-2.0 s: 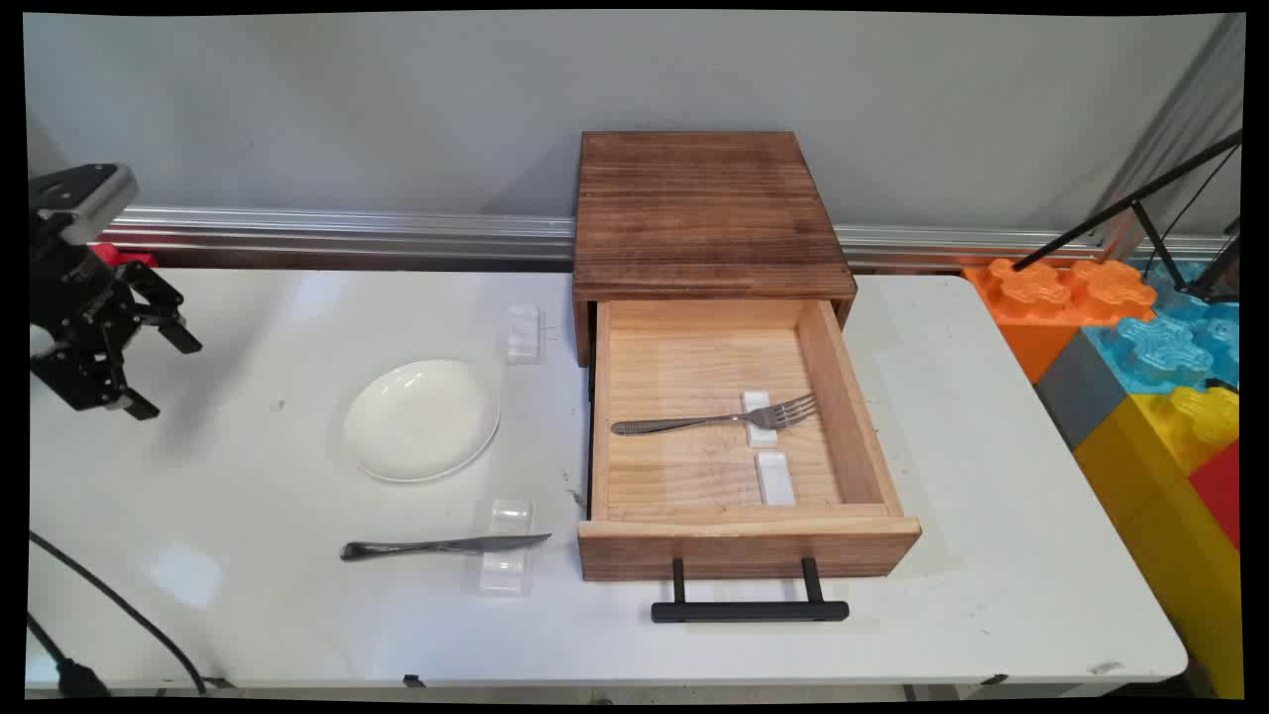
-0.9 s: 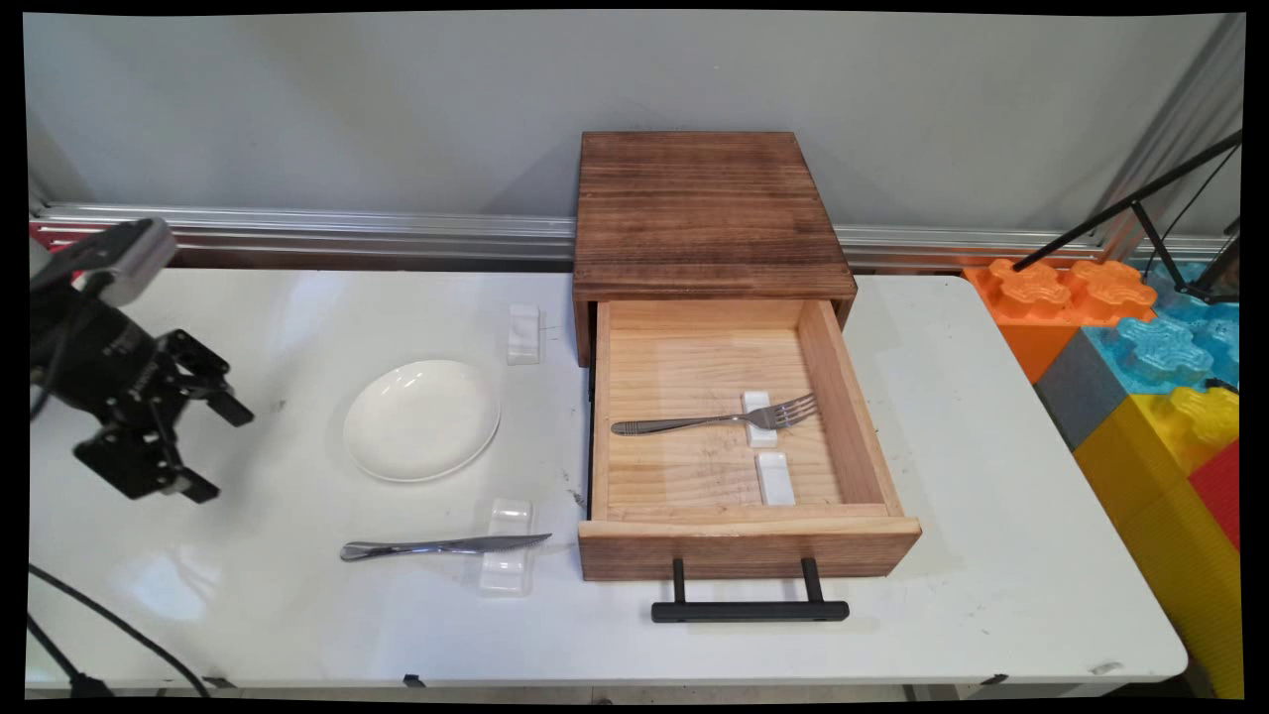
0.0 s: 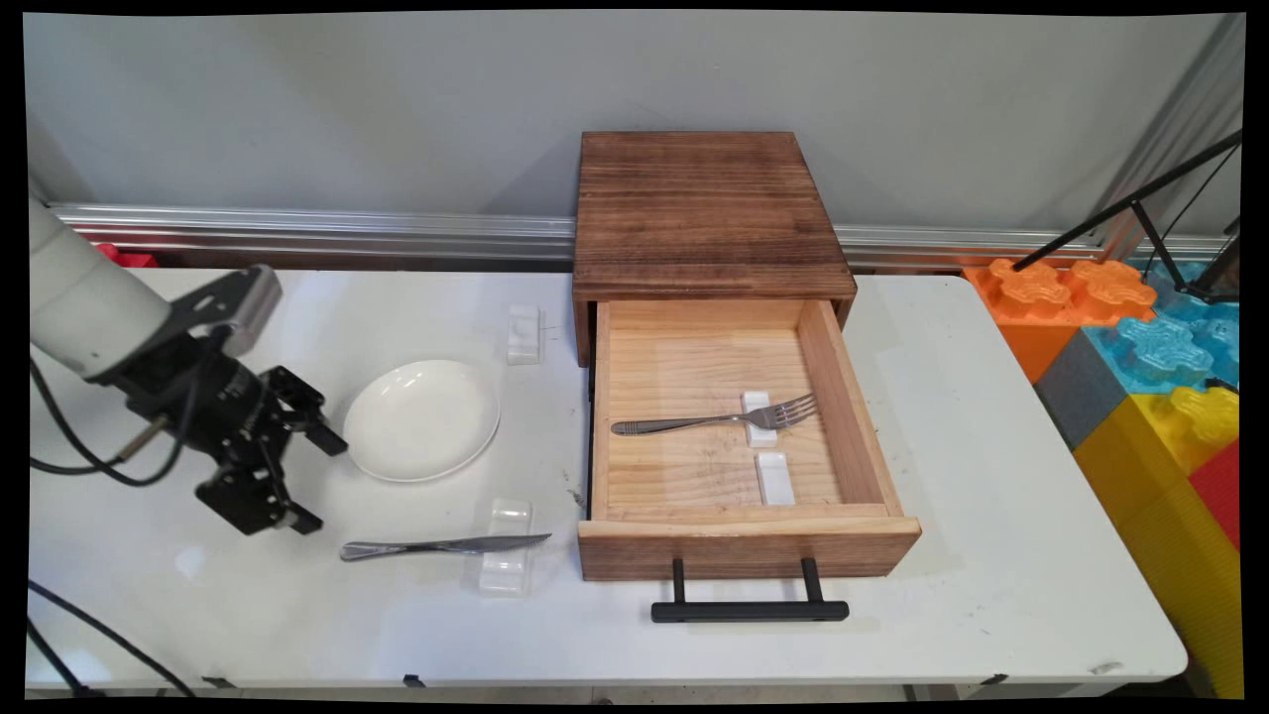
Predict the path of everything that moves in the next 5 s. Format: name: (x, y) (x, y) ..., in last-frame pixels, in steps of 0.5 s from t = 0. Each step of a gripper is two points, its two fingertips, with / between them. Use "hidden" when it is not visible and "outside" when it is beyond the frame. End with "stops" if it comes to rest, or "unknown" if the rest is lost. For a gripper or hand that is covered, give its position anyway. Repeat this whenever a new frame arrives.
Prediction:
silver table knife: (446, 545) (446, 545) (446, 545) (446, 545) (446, 545) (446, 545) (446, 545) (446, 545) (441, 549) (437, 527) (426, 481)
black robot gripper: (315, 528)/(343, 448) (352, 549)/(376, 471) (376, 564)/(398, 485) (395, 572)/(415, 492) (406, 576)/(426, 497) (415, 580)/(435, 501) (424, 583)/(444, 506) (441, 565)/(450, 532) (437, 560)/(441, 542) (433, 538)/(439, 521) (422, 493)/(428, 475)

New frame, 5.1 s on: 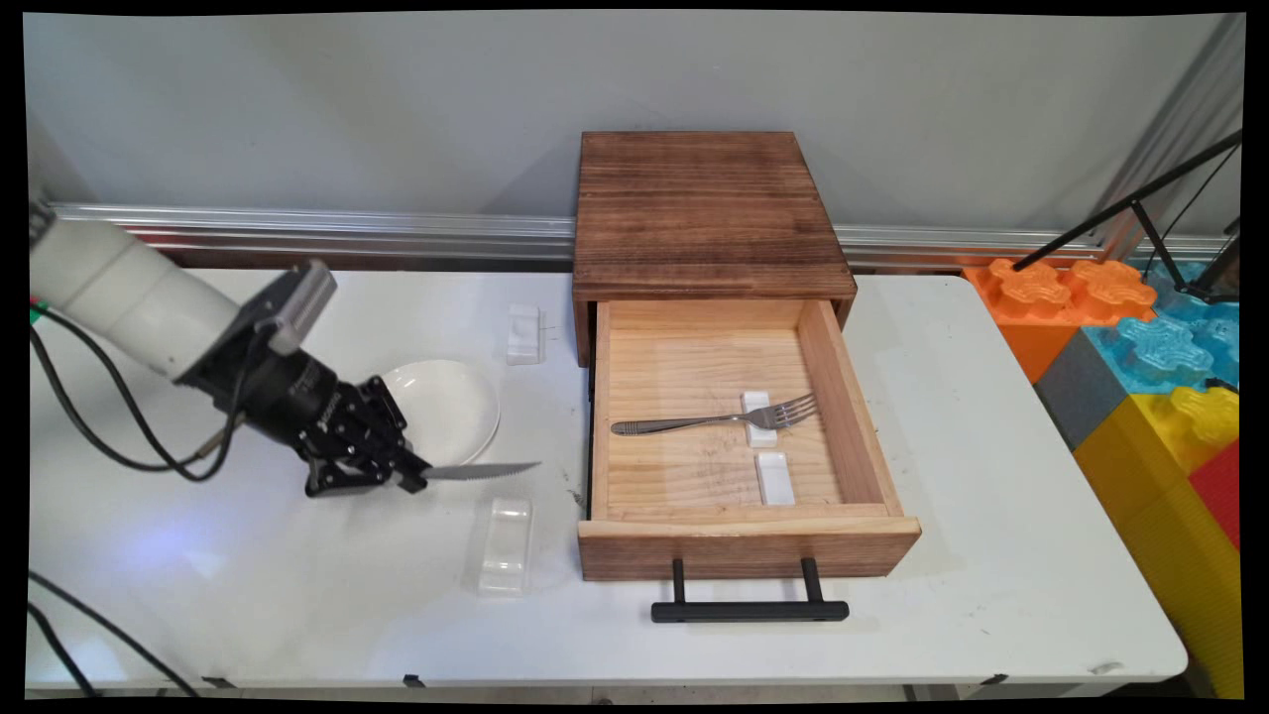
silver table knife: (424, 474) (433, 422) (496, 391) (564, 385) (628, 393) (669, 403) (707, 413) (719, 428) (727, 444) (728, 457) (722, 470)
black robot gripper: (420, 486)/(426, 468) (427, 436)/(433, 418) (492, 405)/(496, 385) (562, 401)/(566, 381) (623, 406)/(627, 388) (665, 415)/(668, 397) (705, 425)/(707, 407) (717, 440)/(718, 422) (725, 456)/(725, 438) (724, 469)/(724, 451) (724, 482)/(724, 464)

